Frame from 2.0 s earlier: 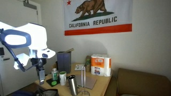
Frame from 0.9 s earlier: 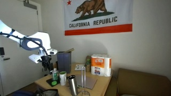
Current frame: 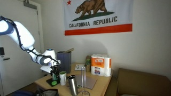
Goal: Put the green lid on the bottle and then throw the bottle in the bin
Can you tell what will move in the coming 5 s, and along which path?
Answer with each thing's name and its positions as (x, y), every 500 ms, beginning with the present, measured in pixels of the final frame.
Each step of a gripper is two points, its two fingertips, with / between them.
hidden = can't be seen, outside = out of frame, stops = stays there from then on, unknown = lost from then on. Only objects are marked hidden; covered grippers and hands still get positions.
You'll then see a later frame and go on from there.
green lid: (54, 83) (54, 83) (54, 83) (54, 83) (55, 82) (55, 78) (55, 70) (54, 68) stops
gripper: (57, 78)/(52, 76) (57, 80)/(52, 78) (57, 83)/(52, 81) (58, 84)/(52, 83) (58, 84)/(54, 83) (57, 79)/(53, 78) (57, 70)/(53, 69) stops

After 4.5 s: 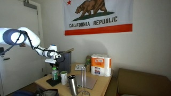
gripper: (57, 69)/(53, 68) (57, 69)/(54, 68) (58, 69)/(54, 68) (58, 69)/(54, 68) (57, 70)/(53, 69) (57, 70)/(54, 69) (57, 70)/(54, 69) (57, 71)/(54, 69) (56, 74)/(52, 72) (57, 73)/(53, 71) (56, 70)/(52, 69)

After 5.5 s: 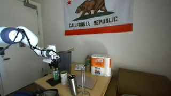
green lid: (55, 70) (55, 70) (55, 70) (55, 69) (56, 69) (57, 65) (60, 56) (62, 46) (63, 42) (65, 43) (65, 45)
clear bottle with green label: (56, 75) (56, 75) (56, 75) (56, 75) (56, 74) (58, 70) (62, 61) (65, 51) (66, 46) (67, 47) (68, 49)
gripper: (56, 70)/(52, 69) (57, 70)/(52, 69) (57, 70)/(53, 69) (58, 70)/(54, 69) (58, 70)/(55, 69) (59, 67)/(56, 66) (63, 57)/(60, 57) (65, 46)/(62, 46) (66, 41)/(63, 42) (67, 43)/(64, 44) (68, 45)/(65, 46)

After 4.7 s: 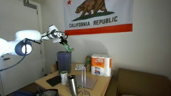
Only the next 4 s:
green lid: (65, 45) (65, 46) (66, 47) (66, 49) (67, 50) stops
clear bottle with green label: (68, 49) (68, 49) (68, 51) (68, 53) (68, 54) stops
gripper: (67, 45)/(65, 45) (68, 46)/(65, 46) (67, 48)/(64, 48) (68, 50)/(64, 50) (68, 49)/(64, 49) (68, 46)/(63, 47) (68, 47)/(64, 47) (67, 50)/(62, 50) (66, 51)/(61, 50)

